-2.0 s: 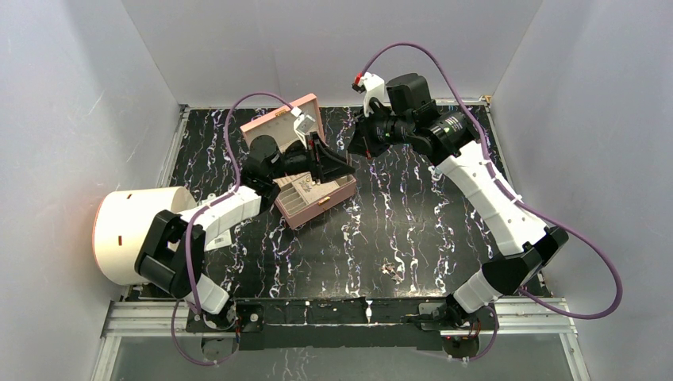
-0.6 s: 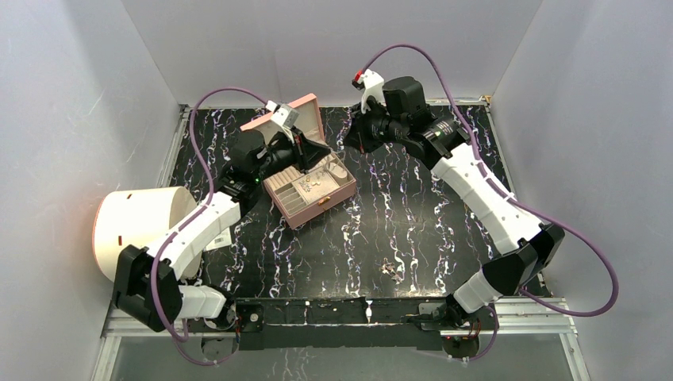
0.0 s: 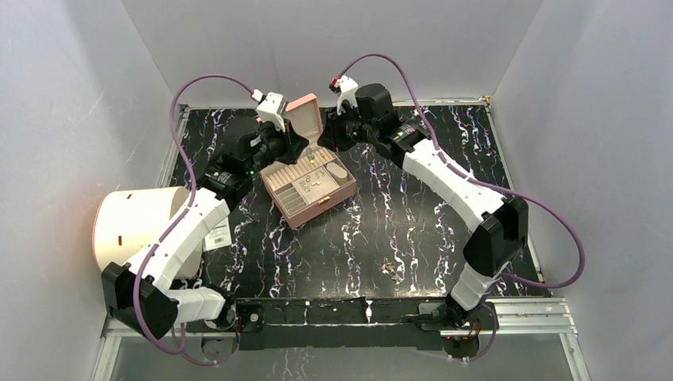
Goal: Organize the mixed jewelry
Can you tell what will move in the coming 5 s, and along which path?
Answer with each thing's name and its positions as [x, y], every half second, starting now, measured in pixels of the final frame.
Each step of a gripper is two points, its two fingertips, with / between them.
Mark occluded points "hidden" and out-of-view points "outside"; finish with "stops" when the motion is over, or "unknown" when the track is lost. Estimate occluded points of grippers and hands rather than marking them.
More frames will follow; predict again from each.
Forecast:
silver pendant necklace: [311, 156] [303, 161] [297, 170] [296, 171] [296, 169] [293, 172] [292, 173] [292, 171] [288, 168] [278, 161] [274, 153]
robot's left gripper: [308, 140]/[309, 141] [302, 149]/[304, 150] [294, 151]/[295, 152] [292, 150]/[294, 151] [292, 151]/[294, 152] [293, 152]/[294, 153] [293, 152]/[295, 153] [292, 151]/[294, 151] [290, 147]/[291, 148] [275, 153]/[277, 153] [263, 144]/[265, 144]
robot's right gripper: [318, 141]/[321, 140] [305, 152]/[312, 147] [301, 159]/[309, 151] [295, 152]/[302, 145] [293, 154]/[298, 148] [290, 155]/[296, 149] [287, 159]/[291, 154] [290, 162]/[292, 160] [291, 159]/[291, 159] [285, 137]/[285, 137] [279, 130]/[279, 130]

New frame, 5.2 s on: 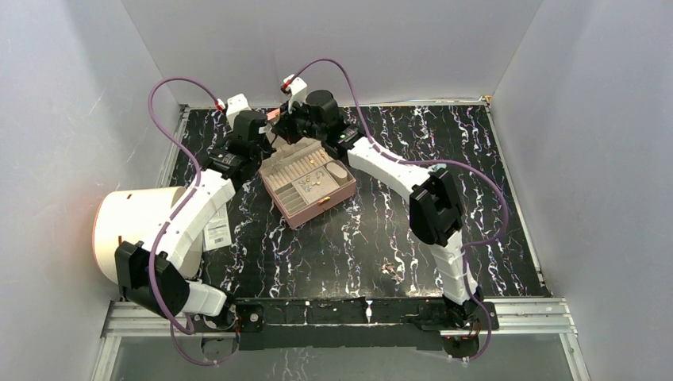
robot's left gripper: [260, 145]/[262, 144] [255, 137]/[256, 136] [255, 134]/[257, 133] [253, 134]/[254, 133] [251, 134]/[254, 132] [250, 136]/[254, 133] [236, 121]/[243, 116] [226, 132]/[243, 123] [229, 133]/[246, 123] [231, 133]/[250, 124] [229, 128]/[251, 122]

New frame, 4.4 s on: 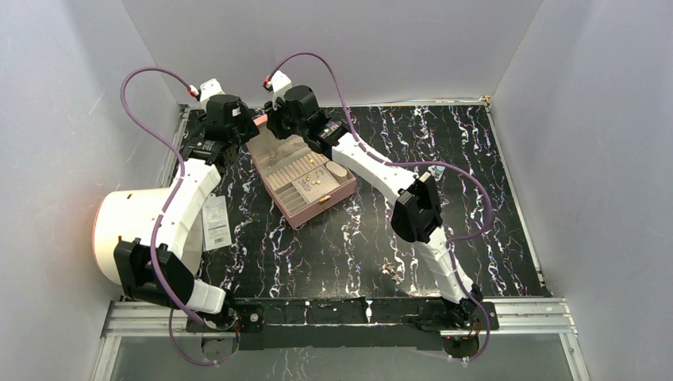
silver pendant necklace: [270, 158] [274, 157] [278, 157] [278, 157] [279, 158] [278, 160] [277, 162] [277, 163] [277, 163] [278, 161] [284, 152]
robot's left gripper: [230, 133]/[249, 124] [231, 128]/[252, 121] [238, 123]/[258, 116] [243, 124]/[263, 118] [242, 122]/[261, 116] [232, 113]/[252, 104] [230, 112]/[250, 102] [231, 112]/[250, 102] [233, 113]/[252, 104] [235, 112]/[254, 103] [239, 111]/[257, 100]
robot's right gripper: [267, 125]/[270, 124] [269, 136]/[275, 133] [271, 132]/[277, 130] [274, 128]/[280, 126] [288, 143]/[292, 142] [283, 140]/[289, 137] [281, 147]/[287, 144] [283, 153]/[288, 151] [283, 148]/[284, 148] [287, 148]/[287, 148] [286, 123]/[286, 123]

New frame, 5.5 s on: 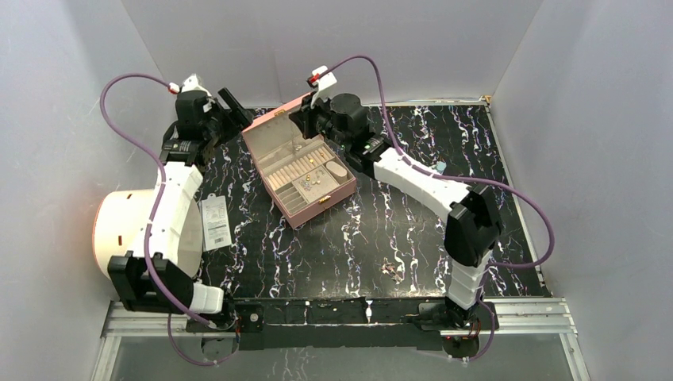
pink jewelry box: [299, 162] [299, 162] [298, 163] [298, 166] [307, 176] [320, 188] [325, 190] stops
silver pendant necklace: [294, 145] [313, 138] [303, 147] [306, 150] [319, 153] [336, 157] [316, 161] [321, 185] [315, 186] [313, 186] [319, 193]
robot's left gripper: [230, 128]/[251, 114] [241, 178]/[259, 164] [247, 167]/[263, 157] [254, 153]/[256, 152] [272, 156]/[274, 156] [278, 167]/[280, 166] [279, 171]/[289, 166] [279, 154]/[293, 150] [306, 154]/[313, 157] [311, 158]/[315, 164] [319, 169]/[321, 175]
robot's right gripper: [291, 114]/[291, 114] [306, 107]/[306, 107] [312, 118]/[312, 118] [315, 125]/[315, 125] [320, 123]/[320, 123] [327, 122]/[327, 122] [326, 137]/[326, 137] [320, 151]/[320, 151] [318, 161]/[318, 161] [319, 168]/[319, 168] [318, 167]/[318, 167]

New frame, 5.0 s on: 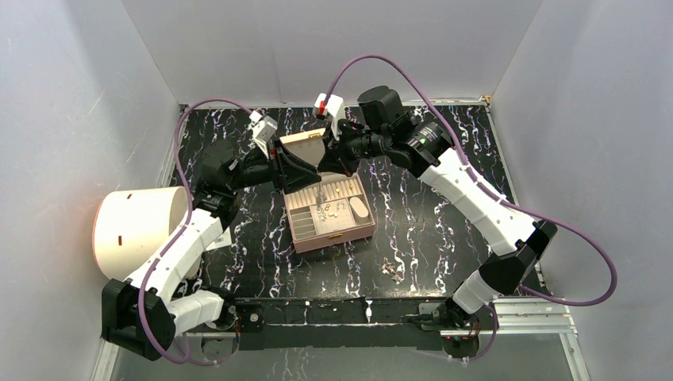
silver pendant necklace: [320, 194] [328, 199] [321, 191] [311, 181] [309, 178] [306, 175] [300, 170] stops
robot's left gripper: [319, 170]/[321, 176] [321, 175]/[322, 176] [317, 172]/[317, 173] [308, 159]/[309, 161] [298, 154]/[300, 155] [292, 149]/[293, 150] [289, 144]/[291, 145] [292, 144]/[293, 144] [288, 143]/[290, 144] stops
robot's right gripper: [318, 167]/[318, 167] [318, 167]/[318, 167] [319, 166]/[319, 166] [318, 156]/[318, 156] [310, 150]/[310, 150] [304, 149]/[304, 149] [302, 147]/[302, 147] [302, 148]/[302, 148] [301, 141]/[301, 141] stops

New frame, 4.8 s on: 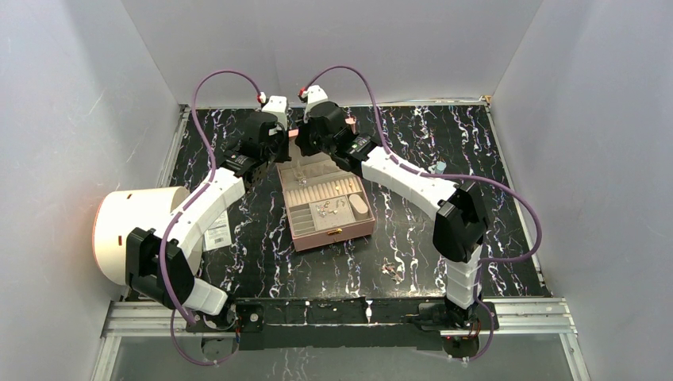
robot's left gripper: [284, 145]/[286, 145] [285, 140]/[287, 140] [286, 139]/[288, 138] [285, 138]/[287, 137] [283, 140]/[288, 138] [283, 140]/[289, 138] [283, 141]/[289, 138] [281, 140]/[288, 138] [280, 141]/[287, 138] [285, 140]/[298, 139] [293, 151]/[310, 159]
robot's right gripper: [297, 140]/[297, 140] [299, 138]/[299, 138] [300, 137]/[300, 137] [303, 138]/[303, 138] [307, 137]/[307, 137] [308, 136]/[308, 136] [309, 136]/[309, 136] [315, 136]/[315, 136] [312, 137]/[314, 137] [319, 143]/[332, 143] [326, 171]/[339, 172]

